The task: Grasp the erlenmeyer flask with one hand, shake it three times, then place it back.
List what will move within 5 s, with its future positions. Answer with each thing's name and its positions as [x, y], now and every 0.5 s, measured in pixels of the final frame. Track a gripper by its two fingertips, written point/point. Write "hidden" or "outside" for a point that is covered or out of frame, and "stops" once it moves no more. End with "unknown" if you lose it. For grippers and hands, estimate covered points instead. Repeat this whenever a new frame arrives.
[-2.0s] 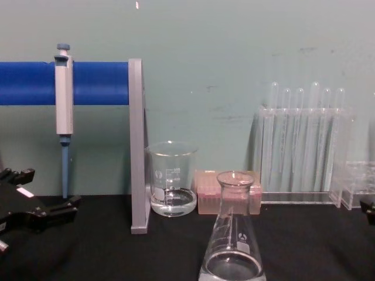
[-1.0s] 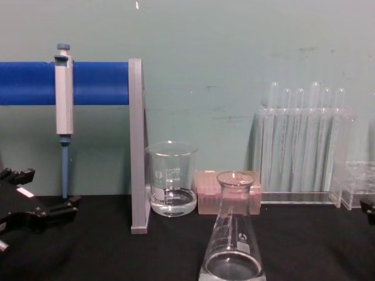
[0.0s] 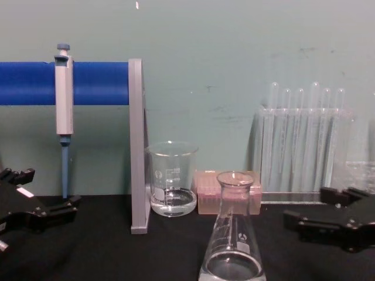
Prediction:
glass erlenmeyer flask: [233, 233] [233, 233] [233, 233] [233, 233] [233, 233] [233, 233] [234, 232] [236, 208] [236, 169] [236, 138] [235, 138]
robot's right gripper: [287, 217]/[322, 193] [249, 220]/[283, 194] [226, 215]/[261, 190] [208, 210]/[244, 186] [204, 206]/[239, 183] [204, 205]/[238, 182] [211, 200]/[231, 187] [215, 193]/[232, 183] [220, 138]/[238, 131] [219, 89]/[237, 82] [215, 85]/[234, 79]

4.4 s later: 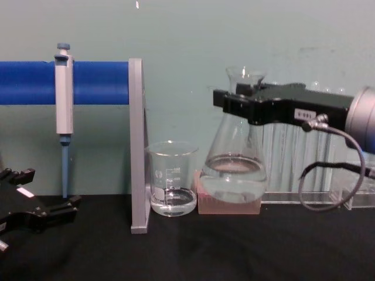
glass erlenmeyer flask: [237, 138] [235, 138] [234, 138] [233, 140] [232, 143] [229, 145] [205, 153] [175, 165] [161, 171] [181, 165] [222, 151]
robot's right gripper: [219, 93]/[237, 87] [216, 85]/[235, 79] [214, 90]/[233, 84] [216, 95]/[235, 89] [215, 98]/[234, 92] [210, 100]/[229, 93] [183, 104]/[203, 98] [149, 112]/[169, 105] [129, 119]/[151, 111] [149, 116]/[170, 109] [204, 104]/[224, 99]

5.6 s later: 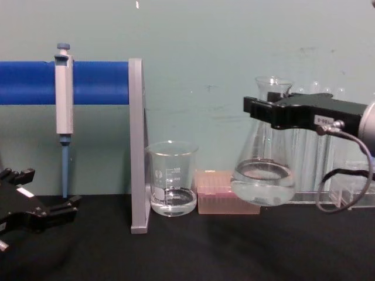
glass erlenmeyer flask: [265, 145] [257, 148] [226, 159] [188, 172] [169, 177] [208, 164] [256, 151] [277, 148] [288, 146] [263, 153] [238, 161]
robot's right gripper: [249, 101]/[269, 97] [255, 102]/[274, 97] [203, 114]/[223, 108] [160, 124]/[181, 116] [142, 125]/[163, 118] [182, 115]/[202, 108] [240, 106]/[259, 101] [261, 103]/[281, 99] [272, 104]/[292, 99] [253, 107]/[272, 102] [215, 113]/[234, 107]

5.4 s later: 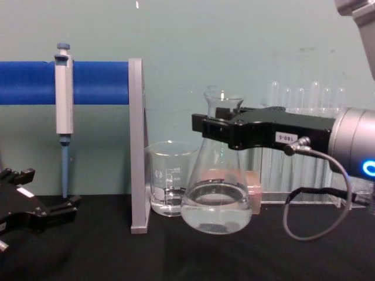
glass erlenmeyer flask: [218, 166] [213, 170] [210, 180] [211, 199] [211, 214] [211, 224] [212, 228] [212, 231] stops
robot's right gripper: [198, 119]/[217, 112] [191, 123]/[210, 116] [189, 131]/[207, 124] [191, 153]/[209, 145] [190, 169]/[207, 160] [189, 181]/[206, 172] [189, 189]/[206, 180] [189, 194]/[206, 185] [188, 198]/[205, 188] [189, 197]/[205, 187] [185, 199]/[208, 185]

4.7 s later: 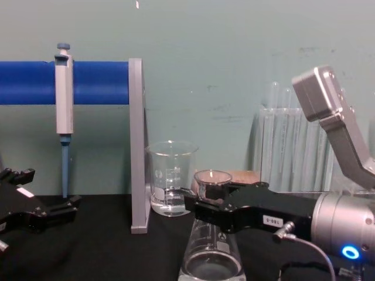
robot's right gripper: [189, 197]/[205, 187] [182, 201]/[211, 183] [178, 204]/[215, 182] [205, 206]/[240, 184] [247, 198]/[280, 176] [280, 163]/[322, 152] [286, 191]/[330, 182] [283, 207]/[327, 196] stops

